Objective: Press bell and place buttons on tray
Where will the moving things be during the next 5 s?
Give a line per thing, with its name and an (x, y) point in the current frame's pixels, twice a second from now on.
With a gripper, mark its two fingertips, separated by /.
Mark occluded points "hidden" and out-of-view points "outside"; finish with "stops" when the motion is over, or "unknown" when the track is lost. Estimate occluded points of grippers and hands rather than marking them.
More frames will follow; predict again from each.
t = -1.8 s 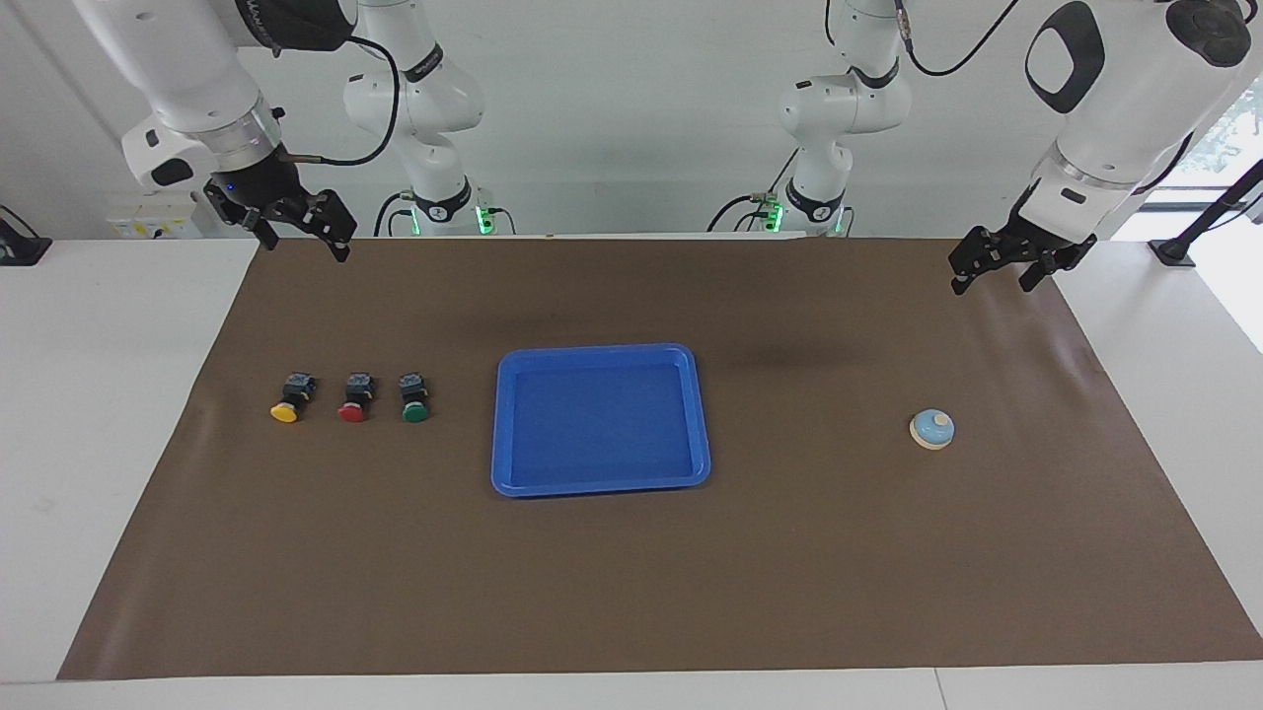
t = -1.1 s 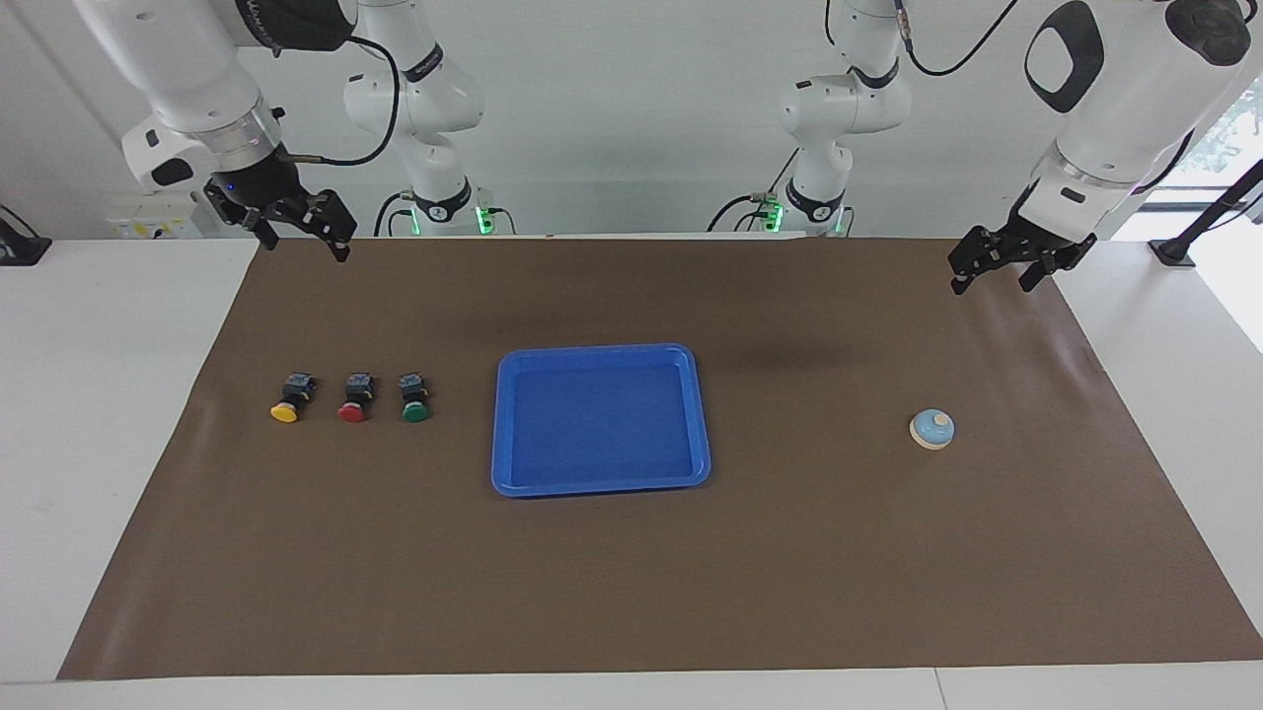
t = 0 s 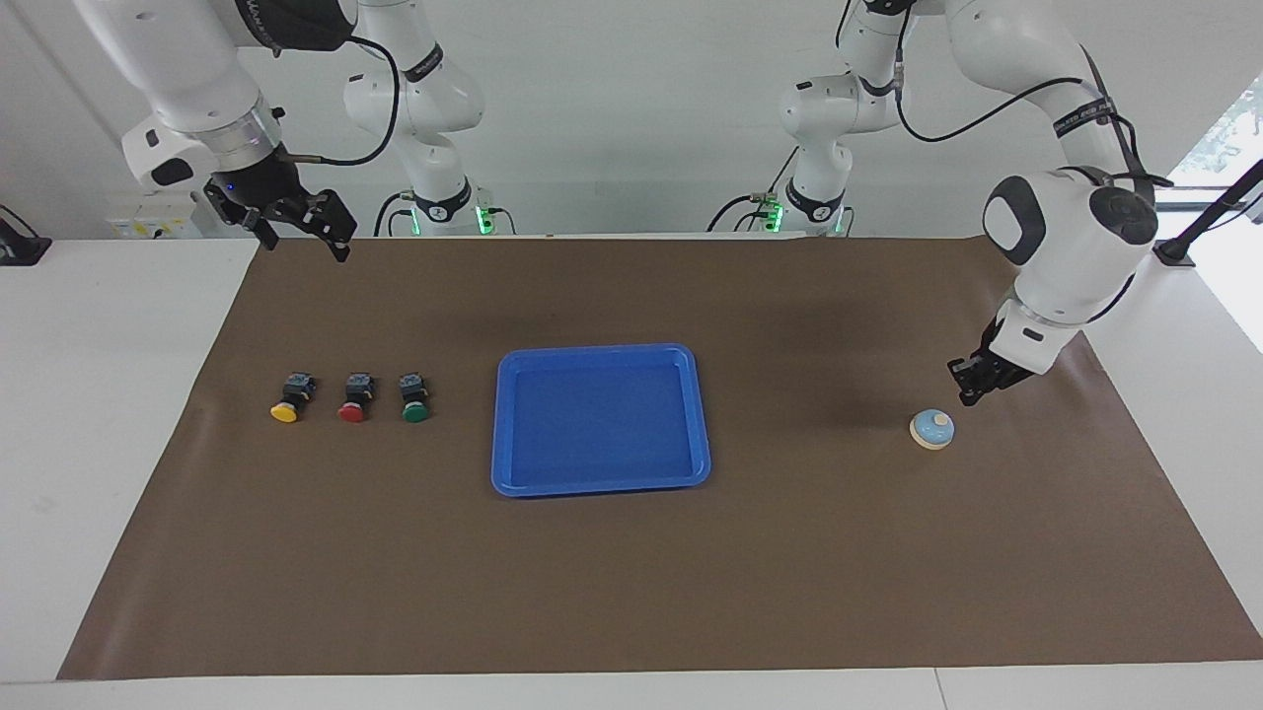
robot's left gripper: (971, 400)/(972, 400) (956, 419)/(956, 418) (948, 420)/(948, 420) (940, 381)/(973, 377) (944, 281)/(1004, 276) (946, 278)/(1007, 274) (941, 277)/(1003, 273) (938, 277)/(1000, 273) (944, 286)/(1008, 283) stops
robot's right gripper: (274, 244)/(341, 255) (274, 244)/(341, 255) (274, 244)/(341, 255) (274, 244)/(341, 255) (261, 240)/(326, 253) (235, 254)/(302, 263) (229, 322)/(287, 334) (255, 377)/(307, 387) (261, 376)/(313, 381) (269, 386)/(318, 389) (285, 397)/(308, 398)

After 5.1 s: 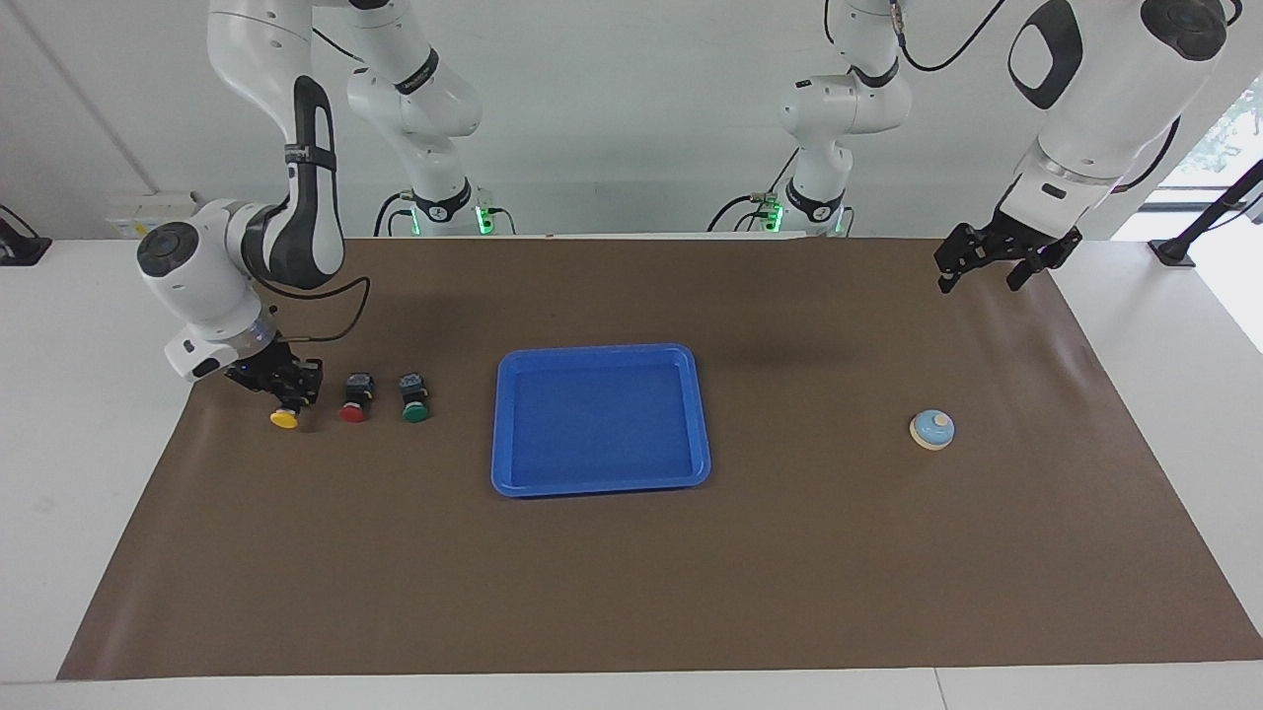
yellow push button: (292, 404) (381, 404) (513, 408) (537, 417) stops
robot's right gripper: (287, 399)/(311, 399) (376, 395)/(401, 399) (508, 400)/(533, 404) (534, 422)/(557, 424) (538, 409)/(562, 407) (528, 405)/(555, 402) (433, 384)/(492, 381) (313, 380)/(371, 379) (325, 384)/(378, 385) (330, 385)/(382, 387) (335, 393)/(374, 395)

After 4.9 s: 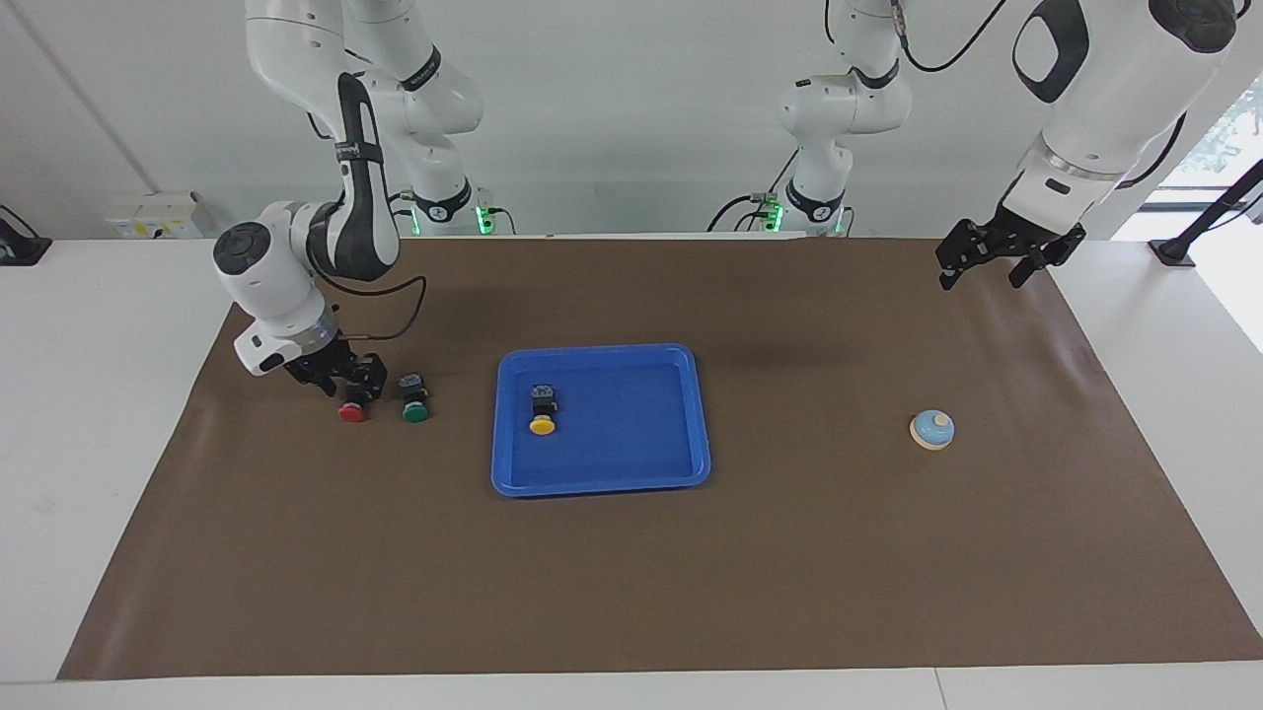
red push button: (355, 398) (354, 390) (392, 384) (491, 394) (571, 414) (597, 418) stops
robot's right gripper: (332, 392)/(376, 394) (345, 395)/(368, 396) (366, 373)/(393, 372) (486, 385)/(513, 383) (569, 412)/(594, 411) (584, 413)/(610, 412) (561, 404)/(616, 405) (451, 397)/(509, 391) (402, 404)/(457, 394) (395, 402)/(447, 388) (404, 400)/(447, 388)

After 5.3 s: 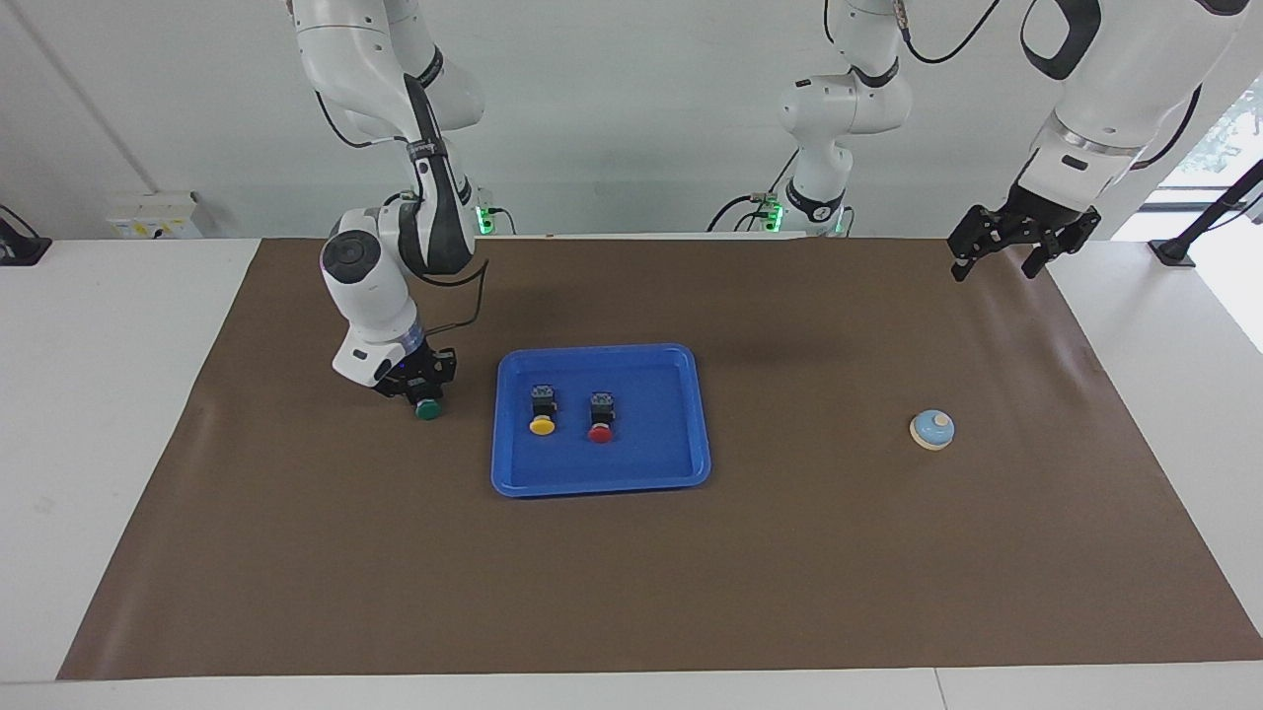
green push button: (426, 396) (474, 392) (626, 398) (659, 405) stops
robot's left gripper: (963, 274)/(1028, 270) (966, 273)/(1032, 268) (966, 272)/(1032, 268) (966, 272)/(1032, 268) (966, 272)/(1032, 268) (966, 272)/(1032, 268) (966, 272)/(1032, 268) (966, 272)/(1032, 268) (963, 271)/(1029, 267) (954, 286)/(1015, 281) (965, 380)/(980, 378)
robot's right gripper: (414, 400)/(437, 394) (459, 394)/(485, 391) (611, 399)/(637, 400) (647, 404)/(672, 405) (616, 397)/(671, 401) (464, 341)/(531, 341) (333, 288)/(402, 286) (293, 287)/(361, 288) (283, 279)/(350, 283) (271, 271)/(334, 282) (266, 272)/(334, 278)

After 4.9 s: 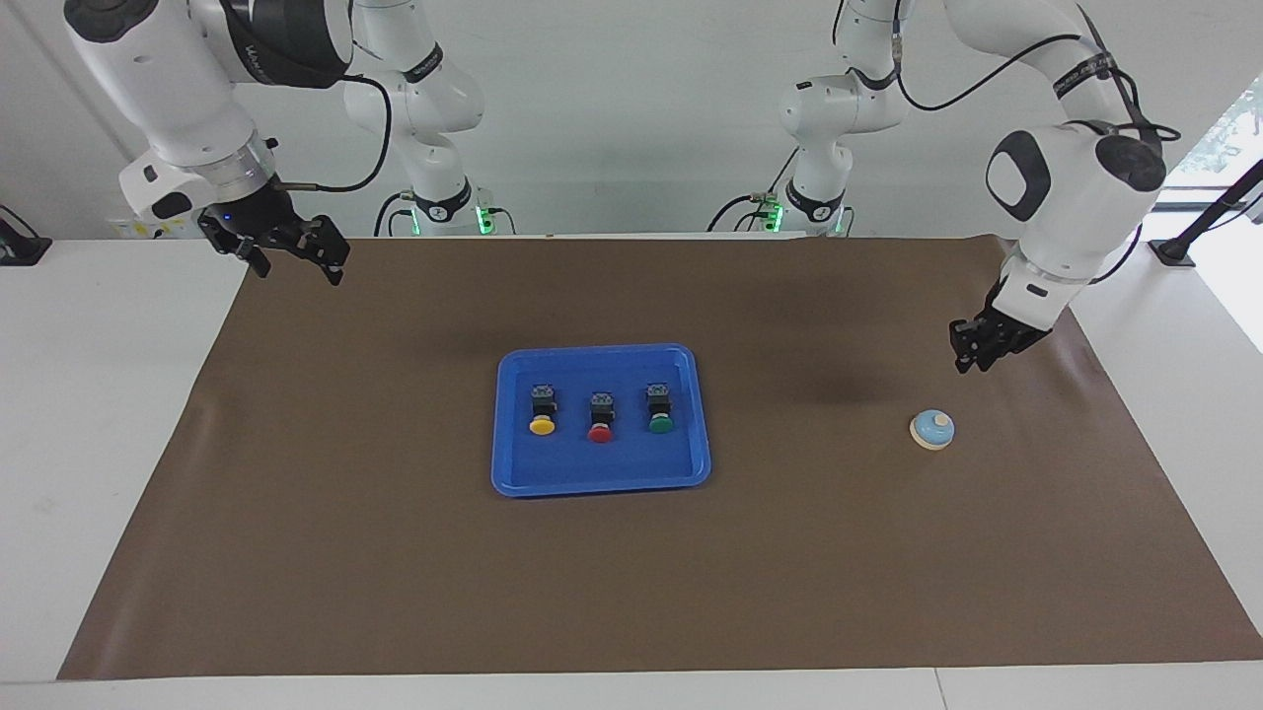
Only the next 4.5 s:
robot's left gripper: (965, 366)/(987, 363) (958, 422)/(958, 422) (950, 421)/(951, 421) (957, 409)/(966, 408) (955, 334)/(1014, 330) (961, 280)/(1025, 277) (936, 274)/(1003, 275) (943, 269)/(1009, 270) (956, 268)/(1022, 268) (966, 270)/(1031, 268)

